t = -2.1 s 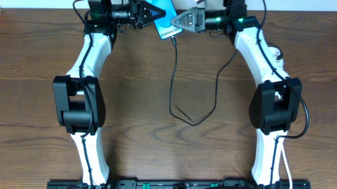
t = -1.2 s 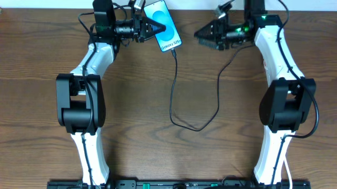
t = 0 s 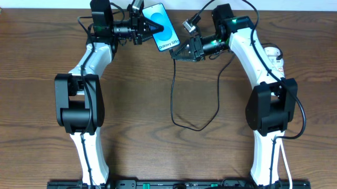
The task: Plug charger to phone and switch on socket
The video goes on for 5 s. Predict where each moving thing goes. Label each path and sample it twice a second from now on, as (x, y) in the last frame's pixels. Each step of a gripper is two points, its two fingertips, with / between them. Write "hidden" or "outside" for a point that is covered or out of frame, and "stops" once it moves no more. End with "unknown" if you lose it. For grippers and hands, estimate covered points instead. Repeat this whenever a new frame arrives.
blue-screen smartphone: (161, 27) (161, 27) (160, 27) (160, 26) (159, 25) (160, 25) (163, 27) (163, 29) (161, 35) (156, 41) (157, 50)
robot's left gripper: (163, 28)/(163, 28) (163, 28)/(163, 28) (163, 28)/(163, 28) (162, 28)/(162, 27) (162, 26)/(162, 26) (162, 25)/(162, 25) (167, 29)/(167, 29) (164, 29)/(164, 29) (164, 35)/(164, 35) (154, 37)/(154, 36) (157, 48)/(158, 47)
robot's right gripper: (172, 56)/(173, 57) (172, 57)/(173, 58) (172, 57)/(172, 57) (172, 56)/(172, 56) (173, 54)/(173, 54) (173, 51)/(173, 51) (170, 49)/(175, 50) (181, 44)/(193, 47) (208, 35)/(221, 42) (200, 40)/(215, 45) (195, 43)/(211, 47)

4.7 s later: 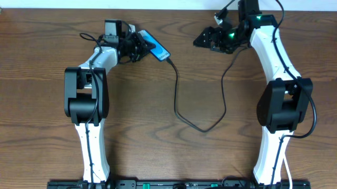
blue-screen smartphone: (154, 45) (158, 53) (164, 60) (170, 65) (177, 69) (179, 75) (178, 79) stops
black charging cable: (215, 86) (216, 93) (217, 98) (219, 101) (221, 103) (222, 106) stops
robot's left gripper: (154, 46)/(154, 45) (155, 59)/(156, 59) (167, 65)/(167, 65) (177, 71)/(178, 70) (179, 71)/(180, 71) (179, 79)/(180, 78) (179, 82)/(180, 81) (175, 83)/(180, 81) (169, 81)/(178, 79) (153, 73)/(167, 70) (102, 29)/(125, 24)
robot's right gripper: (196, 42)/(212, 46) (195, 43)/(211, 47) (195, 43)/(211, 47) (194, 42)/(211, 47) (195, 42)/(212, 48) (195, 42)/(212, 49) (196, 42)/(212, 49) (196, 43)/(213, 49) (202, 46)/(221, 52) (205, 50)/(226, 55) (228, 40)/(252, 47)

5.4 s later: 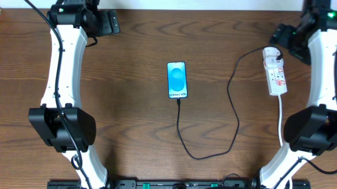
robot's right gripper: (279, 41)/(304, 56) (292, 53)/(314, 71) (295, 65)/(312, 84) (289, 62)/(303, 81) (291, 64)/(305, 84) (291, 63)/(305, 83) (287, 64)/(300, 84) (286, 64)/(299, 84) stops

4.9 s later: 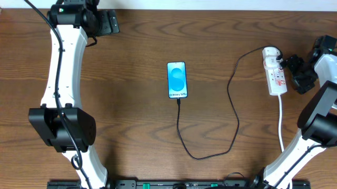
robot's right gripper: (284, 65)/(298, 85) (283, 65)/(296, 85) (270, 71)/(285, 90) (272, 60)/(294, 80) (241, 82)/(270, 92) (241, 87)/(270, 97) (239, 82)/(268, 87) (241, 97)/(271, 97) (248, 102)/(277, 103) (244, 106)/(273, 106) (244, 107)/(274, 105)

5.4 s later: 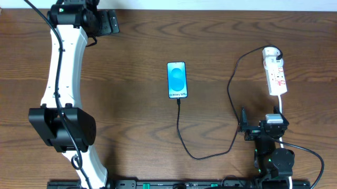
robot's left gripper: (87, 30)/(114, 25) (87, 30)/(114, 25) (87, 30)/(114, 25) (86, 45)/(113, 41) (84, 59)/(111, 56) (86, 75)/(114, 73) (88, 84)/(115, 83) (86, 96)/(114, 94) (86, 104)/(115, 103) (86, 108)/(114, 107) (86, 108)/(115, 107)

